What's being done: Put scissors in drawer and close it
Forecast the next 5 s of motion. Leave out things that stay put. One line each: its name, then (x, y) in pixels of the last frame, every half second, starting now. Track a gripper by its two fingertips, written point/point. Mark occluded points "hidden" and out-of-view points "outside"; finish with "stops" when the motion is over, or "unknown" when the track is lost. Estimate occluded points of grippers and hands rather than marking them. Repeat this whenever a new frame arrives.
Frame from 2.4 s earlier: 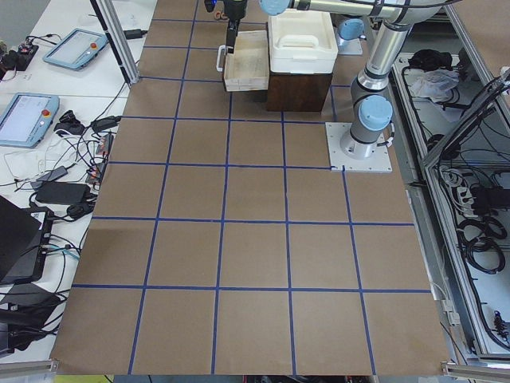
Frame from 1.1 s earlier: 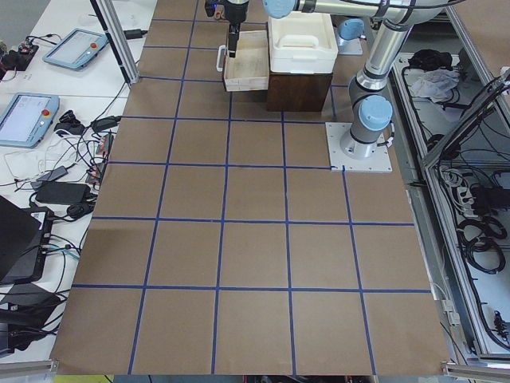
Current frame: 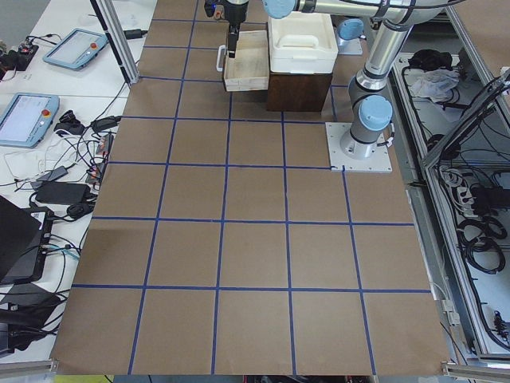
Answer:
robot's right gripper: outside outside outside outside outside (230, 4)/(215, 5) (232, 8)/(217, 10) (232, 10)/(218, 12) (230, 11)/(220, 12) (226, 9)/(221, 10) (224, 1)/(218, 2)

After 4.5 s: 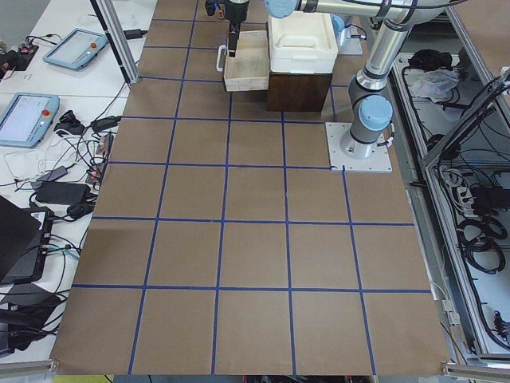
orange-handled scissors: (220, 12) hidden hidden hidden hidden (224, 17) (230, 27) (240, 46) (244, 56) (244, 62) (245, 64)
robot's right gripper: (226, 9)/(221, 10) (224, 2)/(219, 2) outside outside outside (226, 8)/(219, 7) (237, 26)/(230, 26) (246, 46)/(238, 46) (249, 53)/(242, 54) (251, 52)/(237, 52) (246, 36)/(230, 29)

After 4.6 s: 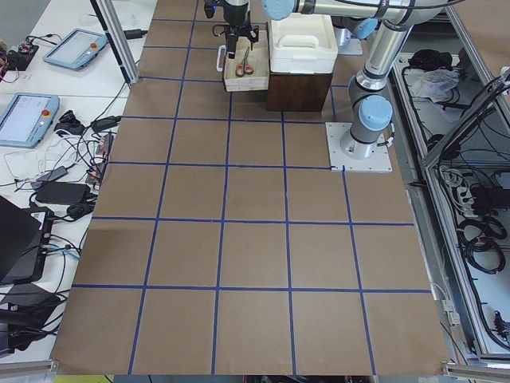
robot's left gripper: (231, 59)/(234, 43) (231, 59)/(234, 42) (231, 60)/(234, 44) (231, 61)/(233, 44) (233, 64)/(235, 47) (233, 64)/(235, 47) (230, 59)/(232, 42) (220, 57)/(223, 40) (211, 54)/(214, 39) (209, 53)/(210, 39) (205, 62)/(207, 49)
robot's right gripper: (252, 50)/(235, 49) (244, 32)/(229, 24) (241, 28)/(228, 18) (239, 27)/(230, 16) (239, 27)/(231, 16) (239, 26)/(231, 14) (238, 23)/(230, 12) (237, 13)/(232, 2) outside outside outside

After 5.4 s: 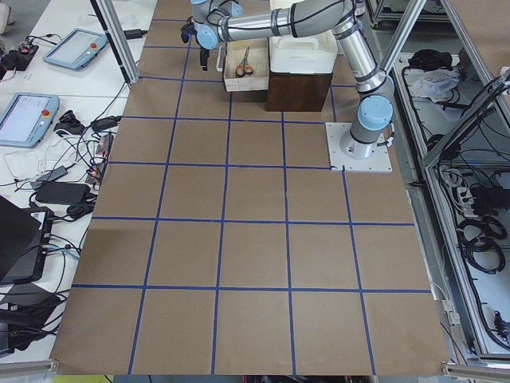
orange-handled scissors: (245, 64) (245, 64) (246, 64) (247, 64) (250, 64) (254, 63) (258, 63) hidden hidden hidden hidden
wooden drawer with white handle: (245, 61) (245, 61) (247, 61) (249, 61) (252, 60) (256, 60) (261, 59) (270, 59) (279, 60) (287, 59) (288, 59)
robot's left gripper: (205, 70)/(207, 57) (209, 78)/(210, 66) (214, 80)/(216, 68) (219, 79)/(220, 67) (222, 74)/(223, 62) (227, 69)/(228, 57) (230, 66)/(231, 55) (238, 66)/(239, 55) (249, 66)/(250, 55) (258, 64)/(259, 54) (248, 60)/(249, 49)

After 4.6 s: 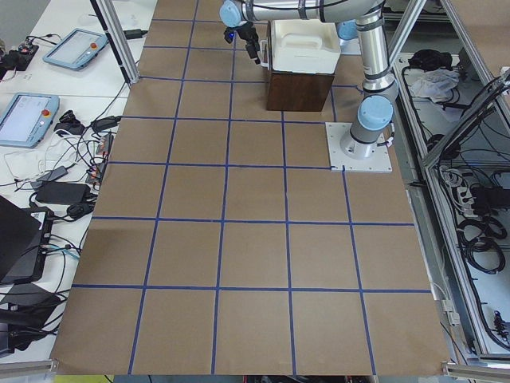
robot's left gripper: (259, 64)/(259, 53) (242, 58)/(243, 46) (231, 41)/(233, 28) (237, 33)/(239, 19) (241, 37)/(241, 23) (253, 43)/(254, 28) (254, 49)/(255, 33) (248, 52)/(251, 36) (243, 51)/(247, 35) stops

